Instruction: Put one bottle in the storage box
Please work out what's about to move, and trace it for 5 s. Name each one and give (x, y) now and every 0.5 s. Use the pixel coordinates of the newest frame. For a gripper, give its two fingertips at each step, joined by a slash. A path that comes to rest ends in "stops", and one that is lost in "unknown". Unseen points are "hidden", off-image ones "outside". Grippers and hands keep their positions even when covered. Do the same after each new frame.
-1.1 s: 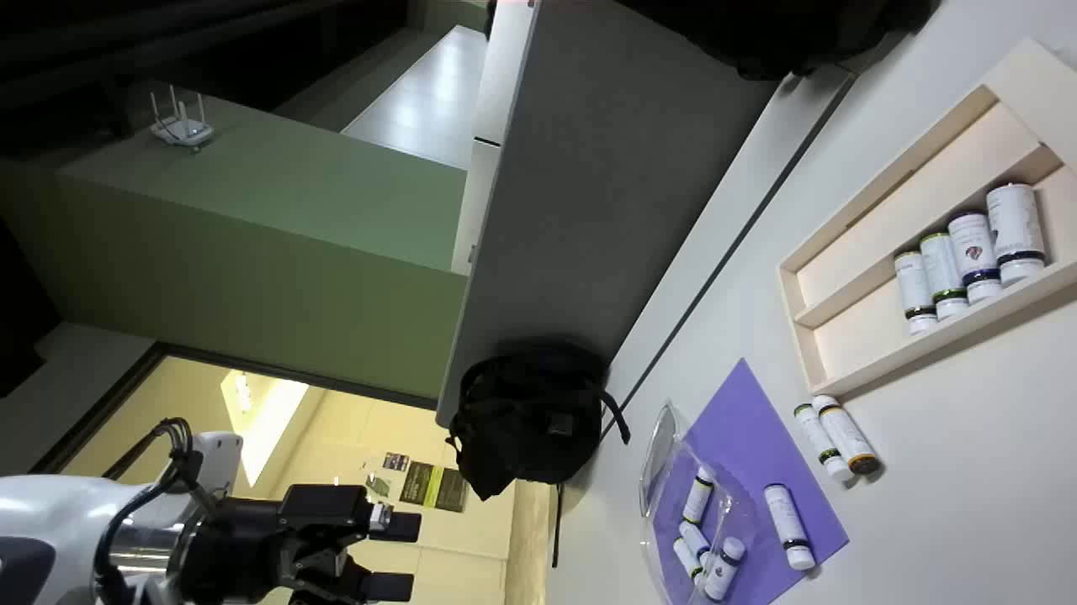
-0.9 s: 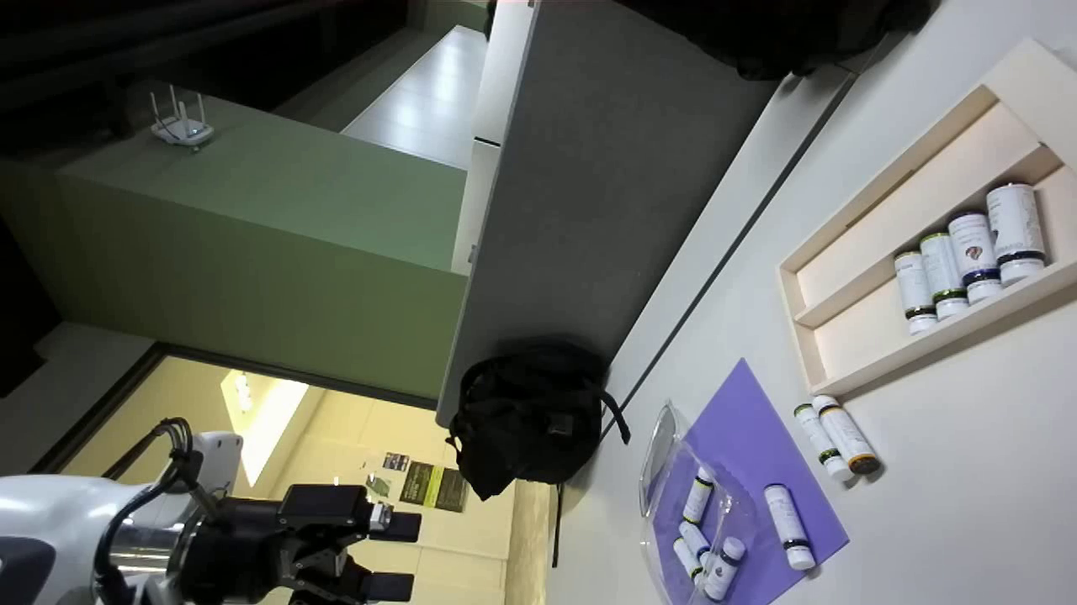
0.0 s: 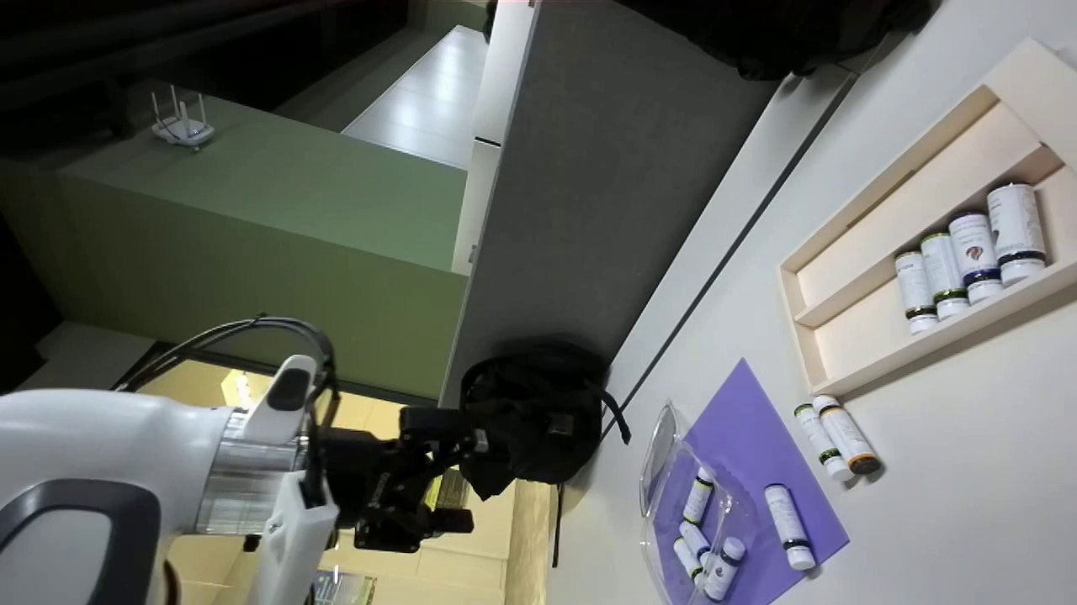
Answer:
white bottle with dark band: (789, 526) (789, 526) (789, 526) (789, 526) (789, 526) (789, 526) (789, 526) (791, 527) (792, 527) (776, 513) (747, 487)
clear plastic storage box: (697, 518) (697, 518) (697, 518) (697, 518) (697, 518) (697, 518) (697, 518) (691, 529) stops
white bottle with yellow band: (698, 496) (698, 496) (698, 496) hidden hidden hidden hidden hidden (707, 519) (709, 516) (712, 511)
gripper: (502, 452)/(469, 517) (556, 458)/(511, 520) (613, 483)/(557, 538) (798, 558)/(704, 585) (860, 511)/(771, 542) (848, 493)/(769, 525) (824, 502)/(750, 530) (832, 513)/(766, 538) (823, 522)/(789, 535) (818, 523)/(788, 535) (772, 485)/(745, 499)

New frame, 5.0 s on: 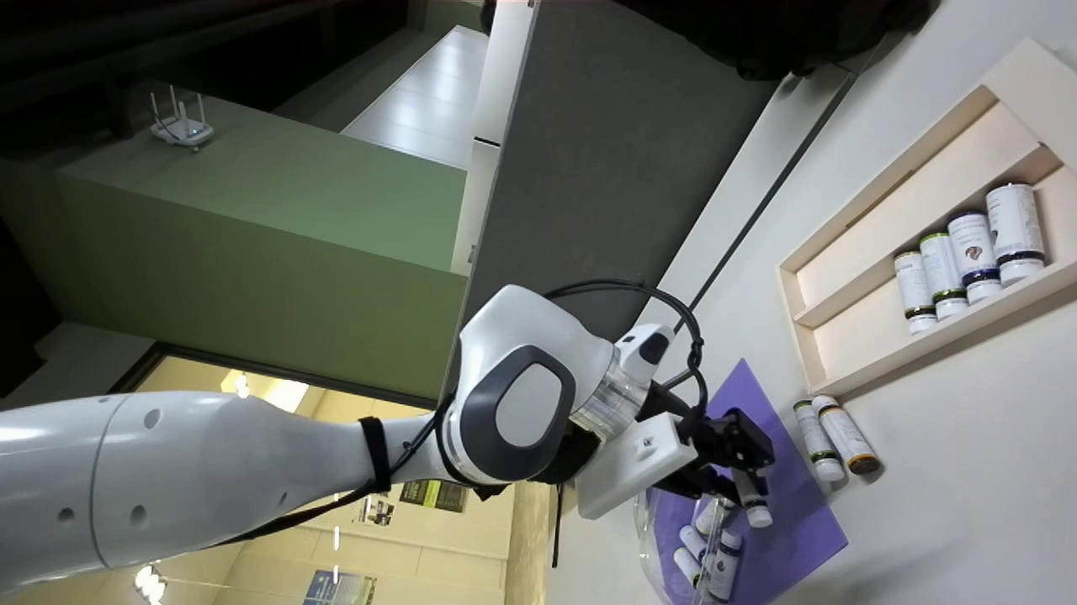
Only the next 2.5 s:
white bottle with dark band: (747, 487) (679, 462) (665, 476) (654, 493) (682, 506) (708, 526)
gripper: (772, 485)/(745, 499) (703, 459)/(678, 474) (665, 465)/(643, 484) (672, 492)/(653, 512) (698, 491)/(672, 521) (657, 459)/(615, 509)

